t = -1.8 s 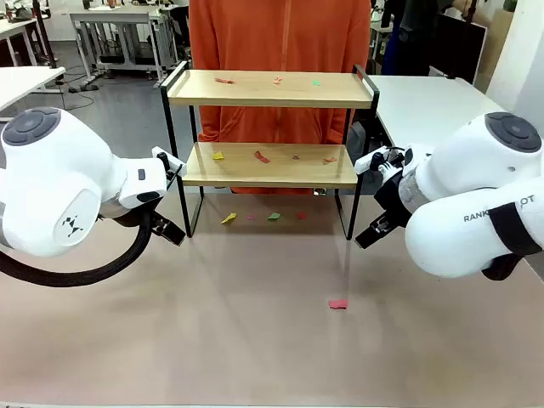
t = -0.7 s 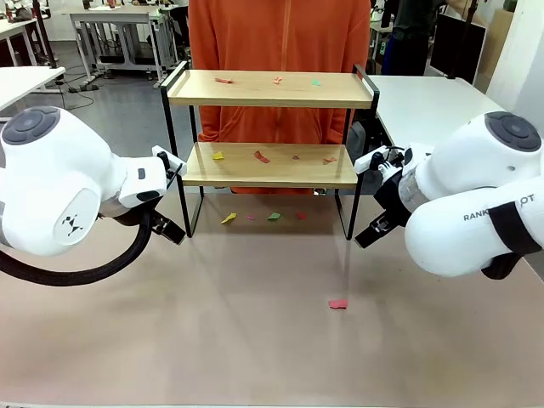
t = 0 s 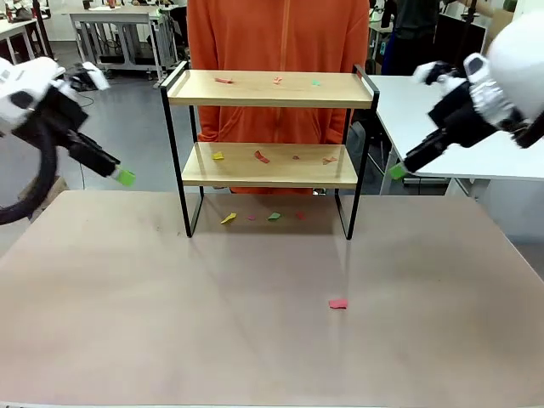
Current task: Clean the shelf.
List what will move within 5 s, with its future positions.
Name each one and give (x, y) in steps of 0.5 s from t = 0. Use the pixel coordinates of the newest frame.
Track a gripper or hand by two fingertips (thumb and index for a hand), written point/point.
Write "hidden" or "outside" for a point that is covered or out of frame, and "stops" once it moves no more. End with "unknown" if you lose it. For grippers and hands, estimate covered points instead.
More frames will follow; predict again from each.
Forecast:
turquoise microfiber duster: hidden hidden hidden hidden hidden hidden hidden hidden hidden (362, 122) (380, 113)
hand on the right: outside outside outside outside outside outside outside outside outside (381, 121)/(376, 140) (399, 116)/(391, 137)
robot's left gripper: (135, 183)/(122, 167) (105, 189)/(105, 170) (106, 188)/(105, 170) (107, 193)/(114, 178) (115, 179)/(119, 161) (115, 165)/(121, 146) (96, 156)/(106, 139) (81, 153)/(96, 138) stops
robot's right gripper: (407, 162)/(389, 176) (429, 166)/(425, 179) (425, 163)/(421, 177) (424, 168)/(425, 177) (433, 160)/(440, 173) (444, 147)/(451, 164) (450, 140)/(456, 157) (454, 136)/(459, 153) stops

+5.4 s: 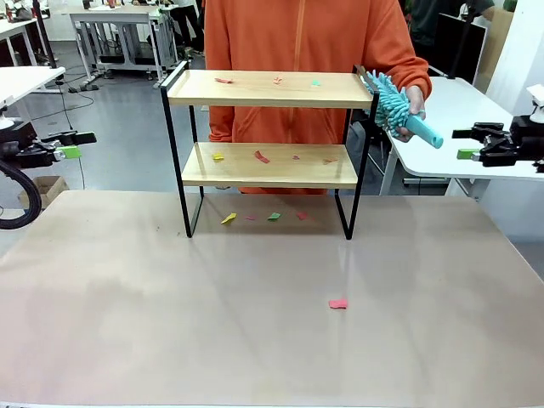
turquoise microfiber duster: (394, 106) (395, 103) (393, 101) (390, 98) (388, 97) (387, 96) (387, 95) (387, 96) stops
hand on the right: (414, 113)/(403, 134) (415, 109)/(403, 130) (411, 107)/(400, 127) (407, 104)/(397, 123) (406, 104)/(395, 124) (405, 103)/(394, 123) (405, 103)/(394, 123) (406, 104)/(394, 124) (407, 106)/(395, 125) (408, 106)/(395, 125) (413, 111)/(398, 129)
robot's right gripper: (453, 137)/(459, 154) (455, 137)/(460, 154) (504, 81)/(507, 99) (486, 67)/(475, 72) (463, 79)/(451, 79) (464, 76)/(449, 76) (435, 100)/(411, 104) (433, 120)/(404, 127) (427, 128)/(411, 131) (426, 133)/(413, 134) (431, 133)/(426, 134)

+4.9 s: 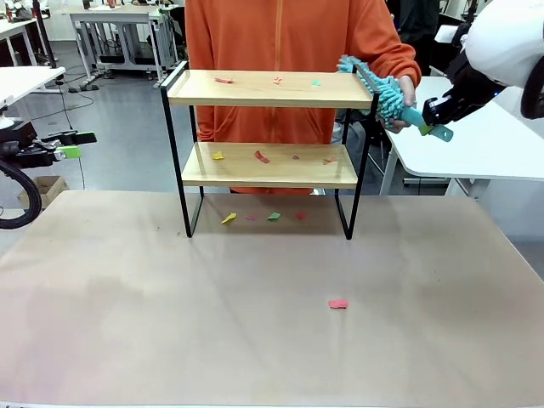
turquoise microfiber duster: (388, 97) (403, 104) (402, 107) (402, 112) (425, 123) (473, 155) (484, 202) (462, 238) (444, 267) stops
hand on the right: (409, 105)/(394, 125) (432, 133)/(411, 146) outside outside outside outside outside outside outside (280, 124)/(283, 136) (276, 134)/(281, 147)
robot's right gripper: (428, 134)/(423, 134) (441, 134)/(436, 134) (439, 136)/(433, 136) (439, 136)/(433, 136) (467, 140)/(462, 141) outside outside outside outside stops

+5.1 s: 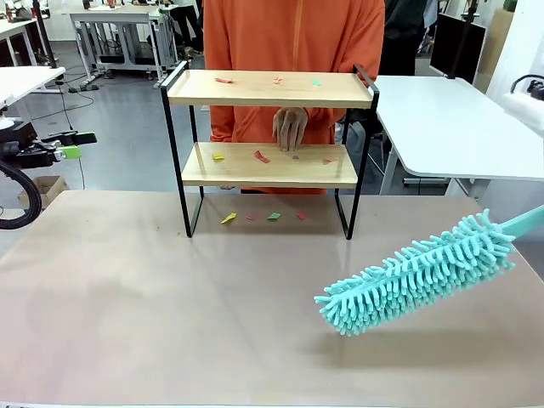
turquoise microfiber duster: (444, 267) (444, 267) (388, 232) (333, 197) (286, 170) (272, 174) (254, 165) (232, 153) (224, 151) (223, 152) (214, 149)
hand on the right: (275, 136)/(280, 150) (275, 136)/(280, 150) (290, 138)/(296, 151) (306, 140)/(312, 151) (319, 141)/(325, 152) outside outside outside outside outside outside
robot's right gripper: outside outside (528, 202)/(533, 207) (419, 171)/(417, 175) (366, 175)/(361, 178) (362, 182)/(357, 185) (295, 179)/(286, 181) (252, 172)/(244, 173) (235, 174)/(227, 175) (233, 179)/(225, 180) (215, 176)/(207, 176)

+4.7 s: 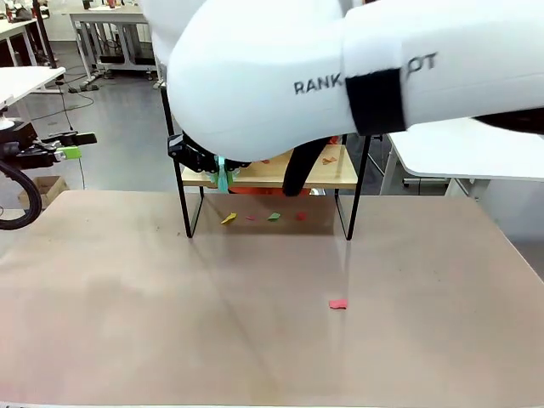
turquoise microfiber duster: (222, 153) (209, 147) (202, 145) (204, 154) (205, 156) (214, 155) (266, 158) (325, 160) (337, 162) (343, 156) (344, 147)
red paper strip: (262, 156) hidden hidden hidden hidden hidden hidden hidden (363, 229) stops
salmon paper scrap: (330, 160) (330, 160) (330, 160) hidden hidden hidden hidden hidden hidden hidden (345, 206)
robot's right gripper: (227, 180)/(220, 181) (206, 174)/(199, 174) (194, 177)/(187, 176) (191, 195)/(185, 194) (192, 198)/(185, 197) (208, 197)/(202, 196) (266, 207)/(260, 206) (330, 213)/(323, 211) (339, 214)/(333, 212) (350, 207)/(343, 204) (364, 184)/(357, 182)

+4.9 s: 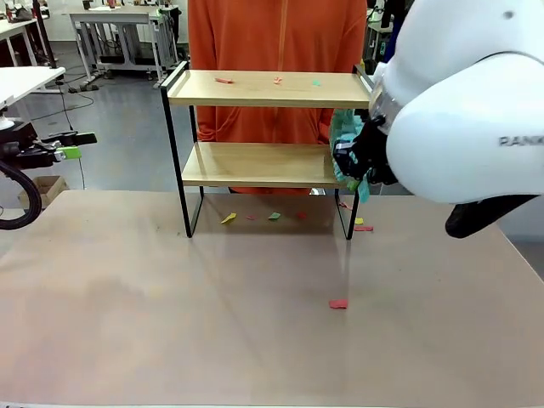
turquoise microfiber duster: (348, 147) (324, 148) (277, 177) (329, 250) (415, 291) stops
robot's right gripper: (362, 189)/(355, 187) (358, 182)/(351, 180) (339, 210)/(334, 210) (409, 266)/(407, 268) (542, 290)/(542, 294) outside stops

